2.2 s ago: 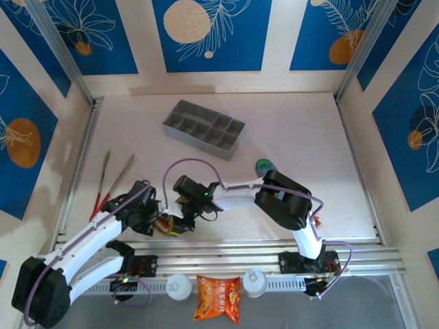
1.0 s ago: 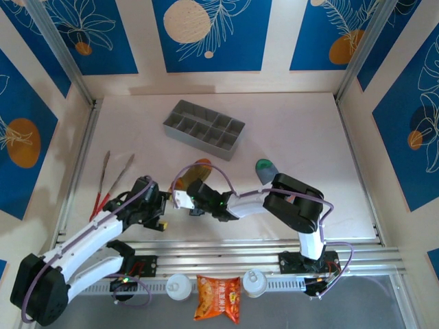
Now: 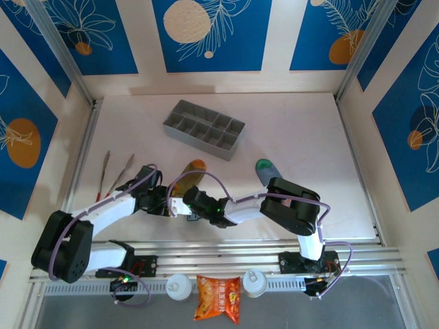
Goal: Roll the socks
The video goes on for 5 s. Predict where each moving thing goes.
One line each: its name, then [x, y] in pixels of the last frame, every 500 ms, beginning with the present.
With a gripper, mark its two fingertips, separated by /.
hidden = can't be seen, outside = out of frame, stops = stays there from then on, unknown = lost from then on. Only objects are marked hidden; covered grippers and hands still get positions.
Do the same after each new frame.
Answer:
olive and orange sock: [187, 180] [190, 184] [192, 189] [194, 195] [194, 195] [194, 195] [195, 195] [197, 194] [197, 195] [196, 200] [194, 204]
robot's left gripper: [172, 210]/[174, 197] [177, 202]/[178, 199] [178, 213]/[179, 210] [180, 212]/[181, 210] [180, 212]/[181, 210] [170, 211]/[179, 192] [171, 209]/[180, 196] [179, 209]/[185, 201] [182, 210]/[183, 209] [180, 221]/[181, 220] [181, 220]/[182, 219]
robot's right gripper: [185, 202]/[185, 200] [188, 202]/[188, 200] [193, 215]/[196, 205] [185, 214]/[191, 205] [187, 211]/[189, 208] [189, 209]/[189, 208] [192, 208]/[192, 208] [192, 208]/[192, 208] [191, 207]/[191, 207] [193, 220]/[195, 213] [195, 224]/[198, 212]

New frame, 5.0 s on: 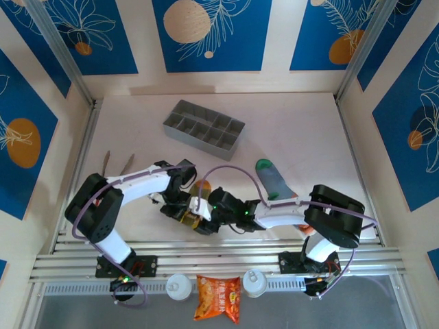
robot's left gripper: [181, 220]/[182, 219] [182, 220]/[183, 219] [178, 222]/[184, 214] [171, 216]/[181, 197] [169, 217]/[177, 205] [176, 216]/[179, 212] [180, 219]/[182, 217] [182, 219]/[184, 217] stops
robot's right gripper: [194, 224]/[198, 212] [192, 225]/[194, 215] [192, 219]/[192, 218] [188, 218]/[189, 217] [188, 216]/[189, 215] [187, 216]/[188, 215] [203, 224]/[207, 213] [202, 214]/[209, 212] [191, 216]/[200, 219] [194, 214]/[200, 217] [197, 215]/[197, 215]

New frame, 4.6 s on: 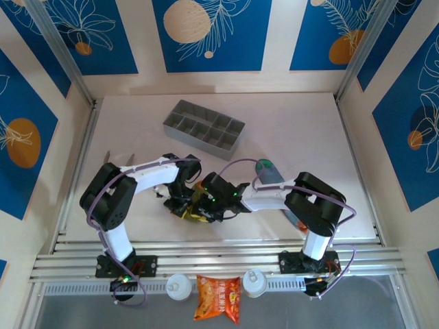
robot's left gripper: [182, 219]/[184, 217] [179, 220]/[186, 212] [171, 214]/[183, 197] [178, 211]/[184, 202] [183, 214]/[189, 205] [188, 211]/[188, 210] [179, 217]/[180, 215] [186, 215]/[188, 213] [187, 215]/[188, 213] [187, 215]/[188, 213] [180, 218]/[192, 206]
robot's right gripper: [194, 214]/[199, 216] [197, 215]/[197, 215] [197, 215]/[197, 215] [197, 213]/[197, 213] [197, 213]/[197, 213] [198, 210]/[200, 211] [189, 205]/[196, 207] [201, 212]/[209, 218] [198, 209]/[204, 216] [197, 211]/[201, 215] [199, 214]/[199, 214]

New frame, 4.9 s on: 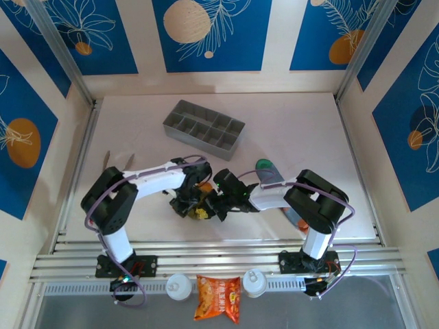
olive and orange sock: [198, 202] [199, 202] [200, 202] [199, 203] [194, 206] [189, 208] [184, 210] stops
robot's left gripper: [185, 215]/[191, 208] [174, 205]/[186, 191] [182, 212]/[189, 203] [191, 211]/[194, 207] [174, 222]/[177, 218] [177, 221]/[180, 217] [176, 221]/[179, 218] [173, 224]/[176, 222] stops
robot's right gripper: [199, 214]/[199, 214] [200, 214]/[200, 214] [200, 213]/[200, 213] [201, 213]/[201, 213] [190, 204]/[197, 207] [206, 211]/[213, 215] [190, 214]/[196, 221] [185, 221]/[192, 227] [190, 224]/[198, 224] [185, 234]/[192, 222] [182, 226]/[188, 214]

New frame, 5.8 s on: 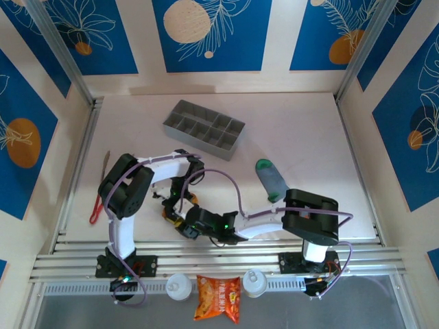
olive and orange sock: [181, 210] [181, 210] [181, 210] [181, 210] [181, 210] [181, 210] [185, 208] [189, 205] [190, 204] [191, 204] [194, 205]
robot's left gripper: [174, 224]/[177, 222] [174, 224]/[177, 222] [174, 224]/[177, 222] [174, 224]/[177, 222] [175, 224]/[178, 222] [175, 224]/[178, 222] [174, 220]/[187, 207] [176, 200]/[190, 183] [173, 204]/[178, 198] [177, 210]/[185, 201] [181, 213]/[189, 205]
robot's right gripper: [180, 223]/[186, 214] [186, 219]/[196, 215] [180, 222]/[190, 226] [183, 220]/[190, 224] [184, 218]/[189, 222] [187, 219]/[188, 220] [189, 216]/[189, 217] [191, 214]/[192, 215] stops

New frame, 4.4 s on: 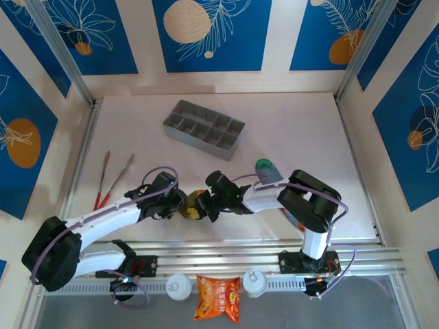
olive and orange sock: [191, 204] [193, 205] [198, 204] [197, 209] [189, 211] [192, 203] [199, 199] [198, 200] [195, 204] [188, 212] [186, 214]
robot's left gripper: [177, 209]/[185, 200] [180, 213]/[188, 204] [187, 208]/[188, 206] [189, 210]/[190, 209] [170, 222]/[171, 220] [180, 209]/[182, 206] [190, 204]/[192, 202] [189, 206]/[191, 205] [187, 209]/[189, 208] [179, 218]/[180, 217] [177, 220]/[179, 219]
robot's right gripper: [193, 214]/[193, 215] [193, 214]/[193, 215] [195, 213]/[203, 219] [217, 208]/[223, 213] [190, 197]/[192, 198] [205, 185]/[211, 187] [204, 210]/[209, 211] [220, 205]/[226, 210] [208, 209]/[214, 210] [200, 219]/[207, 209] [186, 234]/[193, 221]

